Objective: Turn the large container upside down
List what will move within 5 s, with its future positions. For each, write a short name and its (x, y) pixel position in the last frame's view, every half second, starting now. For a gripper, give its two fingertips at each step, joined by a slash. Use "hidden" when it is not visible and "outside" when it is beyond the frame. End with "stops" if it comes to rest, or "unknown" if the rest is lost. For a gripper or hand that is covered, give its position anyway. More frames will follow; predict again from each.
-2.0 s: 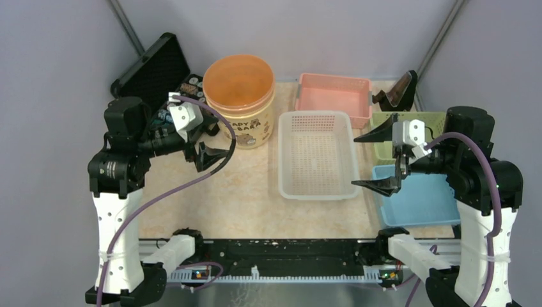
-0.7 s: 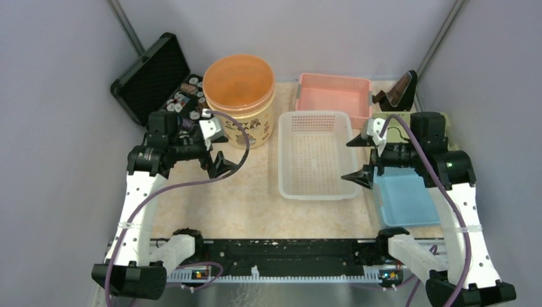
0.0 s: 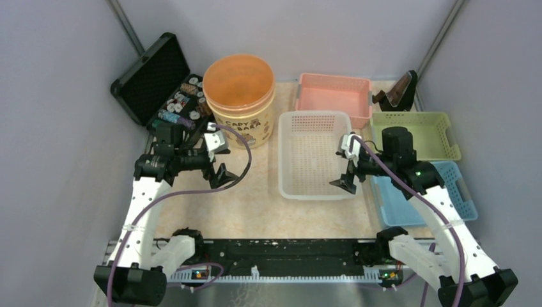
orange and cream capybara bucket: (242, 101) (242, 101) (242, 101) (242, 100) (243, 98) (249, 91) (254, 85) stops
robot's left gripper: (230, 152)/(238, 176) (231, 150)/(239, 173) (230, 148)/(239, 170) (220, 135)/(235, 154) (220, 129)/(232, 138) (229, 119)/(240, 127) (237, 109)/(253, 118) (238, 116)/(252, 134) (237, 157)/(246, 178) (233, 155)/(243, 176) (230, 155)/(240, 175)
robot's right gripper: (330, 181)/(336, 154) (324, 187)/(328, 161) (315, 194)/(317, 170) (313, 198)/(314, 175) (313, 198)/(314, 175) (314, 198)/(315, 174) (315, 197)/(316, 173) (320, 203)/(319, 178) (317, 206)/(315, 185) (316, 206)/(314, 189) (315, 203)/(314, 195)

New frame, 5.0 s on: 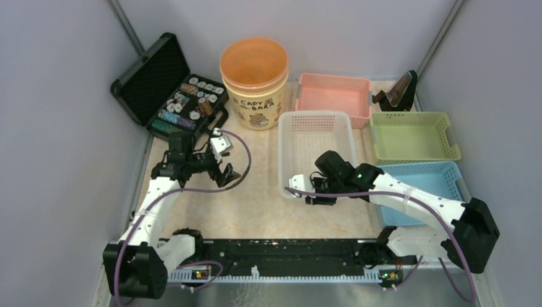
white perforated plastic basket: (318, 155) (313, 156) (307, 164) (309, 172) (313, 176) stops
robot's left gripper: (230, 155)/(240, 175) (229, 154)/(239, 174) (229, 154)/(239, 175) (239, 143)/(243, 170) (260, 151)/(259, 178) (268, 159)/(266, 182) (271, 168)/(269, 178) (271, 167)/(271, 167) stops
robot's right gripper: (314, 202)/(313, 195) (313, 201)/(312, 198) (310, 203)/(309, 199) (312, 205)/(311, 201) (314, 197)/(313, 193) (313, 193)/(312, 189) (311, 193)/(310, 189) (312, 184)/(311, 180) (315, 179)/(314, 171) (318, 172)/(317, 163) (319, 169)/(318, 162)

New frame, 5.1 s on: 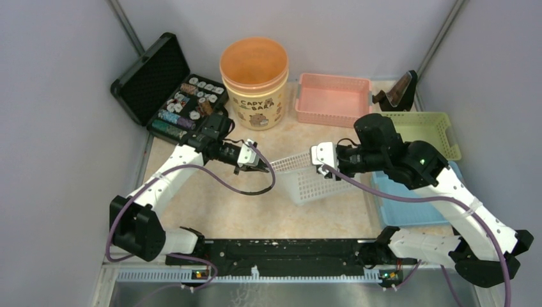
robot's left gripper: (269, 171)/(269, 171) (269, 175)/(269, 175) (269, 176)/(269, 176) (269, 176)/(269, 176) (269, 174)/(268, 176) (269, 162)/(264, 188) (267, 159)/(264, 186) (268, 162)/(265, 183) (270, 157)/(268, 173) (267, 156)/(267, 168) (263, 144)/(266, 167)
robot's right gripper: (319, 169)/(318, 162) (319, 164)/(318, 151) (318, 162)/(318, 144) (316, 153)/(316, 146) (316, 150)/(316, 149) (314, 149)/(315, 148) (311, 151)/(312, 150) (309, 144)/(309, 143) (307, 126)/(307, 125) (314, 125)/(314, 125) (324, 121)/(324, 121)

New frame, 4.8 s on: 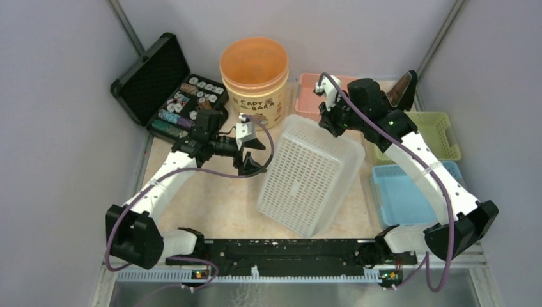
white perforated plastic basket: (310, 175) (313, 170) (317, 170) (316, 177) (315, 183) (317, 182) (317, 182) (319, 180) (320, 179) (316, 176) (312, 176)
robot's left gripper: (265, 149)/(267, 169) (255, 141)/(261, 164) (251, 145)/(259, 167) (254, 161)/(258, 183) (259, 163)/(261, 184) (266, 166)/(269, 186) (270, 168)/(273, 189) (268, 165)/(273, 185) (266, 164)/(273, 182) (256, 157)/(267, 174) (238, 142)/(254, 157)
robot's right gripper: (321, 122)/(321, 122) (333, 121)/(333, 121) (342, 122)/(342, 121) (343, 121)/(343, 121) (344, 118)/(345, 118) (342, 125)/(345, 124) (334, 138)/(346, 131) (330, 144)/(345, 135) (330, 148)/(344, 139) (329, 146)/(342, 139) (326, 147)/(338, 141)

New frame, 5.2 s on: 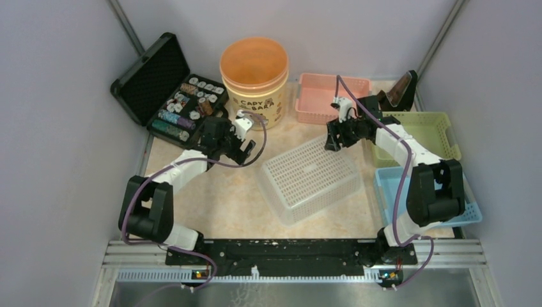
white perforated plastic basket: (311, 178) (311, 178) (309, 177) (296, 172) (273, 177) (260, 179) (258, 178) (234, 176) (208, 178) (188, 183) (178, 183)
robot's left gripper: (234, 140)/(250, 154) (256, 130)/(266, 152) (273, 144)/(279, 167) (251, 136)/(261, 158) (237, 133)/(248, 156) (255, 149)/(260, 174) (262, 158)/(264, 172) (234, 164)/(237, 172) (209, 167)/(211, 170) (189, 180)/(189, 180) (174, 183)/(174, 183)
robot's right gripper: (326, 147)/(337, 142) (334, 144)/(349, 135) (354, 147)/(367, 137) (340, 172)/(349, 160) (309, 181)/(314, 170) (297, 184)/(301, 172) (312, 165)/(319, 153) (311, 165)/(319, 152) (311, 166)/(318, 154) (309, 168)/(316, 155) (305, 172)/(312, 159)

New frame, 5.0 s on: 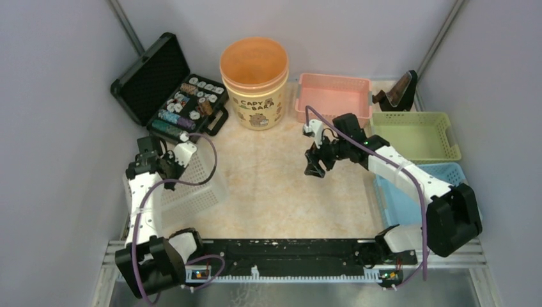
white perforated plastic basket: (177, 183) (177, 183) (176, 186) (177, 187) (181, 187) (185, 190) stops
robot's left gripper: (175, 183)/(175, 183) (193, 182)/(196, 186) (168, 169)/(185, 189) (150, 178)/(172, 195) (185, 153)/(203, 166) (212, 161)/(224, 179) (213, 171)/(222, 191) (210, 178)/(217, 195) (206, 181)/(213, 200) (219, 138)/(229, 162) (235, 150)/(242, 173)
robot's right gripper: (305, 172)/(312, 159) (302, 176)/(309, 163) (297, 181)/(302, 167) (272, 167)/(277, 153) (284, 171)/(290, 154) (286, 170)/(292, 153) (286, 171)/(292, 154) (286, 172)/(292, 156) (291, 162)/(299, 145) (331, 138)/(346, 124) (343, 127)/(355, 114)

